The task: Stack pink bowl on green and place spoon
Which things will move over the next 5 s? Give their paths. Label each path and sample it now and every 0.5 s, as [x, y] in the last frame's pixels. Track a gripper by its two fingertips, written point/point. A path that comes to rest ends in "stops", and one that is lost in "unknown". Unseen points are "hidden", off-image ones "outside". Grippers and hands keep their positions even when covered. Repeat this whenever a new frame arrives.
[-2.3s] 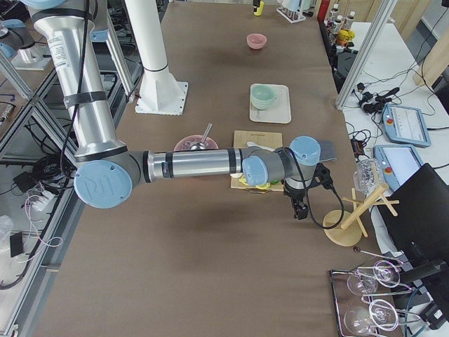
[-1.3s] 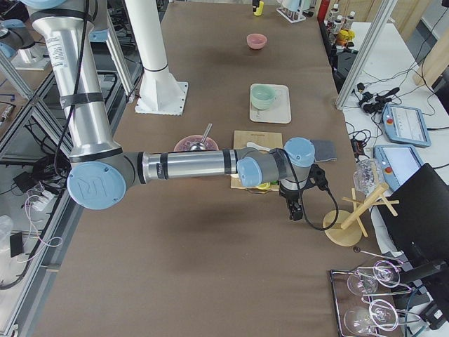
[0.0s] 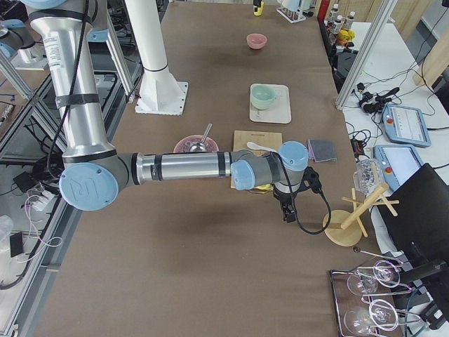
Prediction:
small pink bowl: [257, 41] [257, 41] [257, 41] [257, 41] [257, 41] [257, 41] [258, 41] [259, 41] [259, 41] [261, 59] [263, 72]
left gripper: [256, 12]/[256, 11] [256, 13]/[256, 11] [255, 13]/[255, 12] [255, 16]/[255, 15] [255, 21]/[255, 19] [255, 25]/[255, 23] [257, 29]/[257, 27] [259, 34]/[259, 32] [261, 38]/[261, 36] [263, 55]/[263, 53] [263, 69]/[263, 66]
right gripper: [288, 223]/[288, 217] [286, 223]/[286, 217] [285, 223]/[285, 217] [283, 222]/[283, 216] [283, 220]/[283, 214] [282, 219]/[282, 213] [279, 217]/[279, 212] [275, 216]/[275, 210] [272, 214]/[272, 209] [264, 182]/[264, 177] [261, 161]/[261, 156]

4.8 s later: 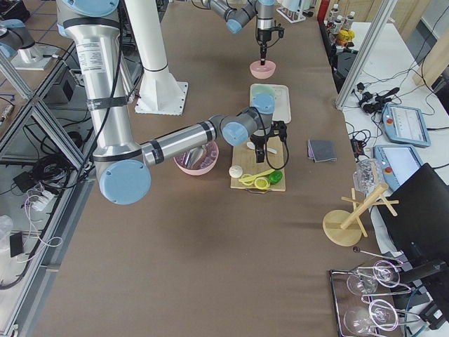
small pink bowl: [262, 69] [263, 76] [264, 84] [264, 88] stops
white spoon: [260, 147] [260, 147] [260, 147] [260, 147] [262, 142] [264, 134] [265, 120] [266, 103] [267, 87] [267, 89] [267, 93]
left gripper: [263, 65]/[263, 63] [263, 72]/[263, 70] [264, 79]/[264, 77] [266, 81]/[266, 78] [267, 78]/[267, 76] [267, 73]/[267, 70] [267, 64]/[267, 61] [267, 54]/[267, 51] [267, 44]/[267, 42] [265, 36]/[265, 34] [264, 28]/[264, 26]
right gripper: [260, 163]/[260, 158] [263, 159]/[263, 153] [266, 155]/[267, 149] [264, 154]/[265, 149] [264, 149]/[265, 144] [266, 138]/[267, 135] [267, 122]/[268, 119] [268, 106]/[269, 103] [269, 89]/[269, 86] [276, 131]/[276, 127] [284, 177]/[284, 173]

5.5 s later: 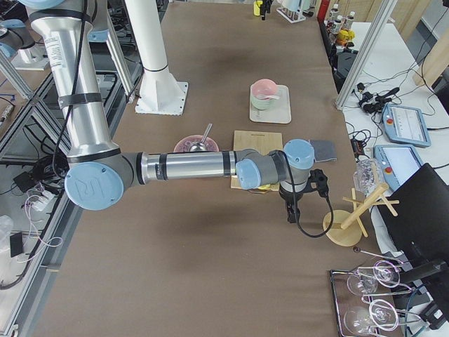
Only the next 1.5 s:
left gripper: [263, 20]/[263, 18] [261, 17]/[261, 15] [259, 14]/[259, 12] [259, 12]/[259, 11]

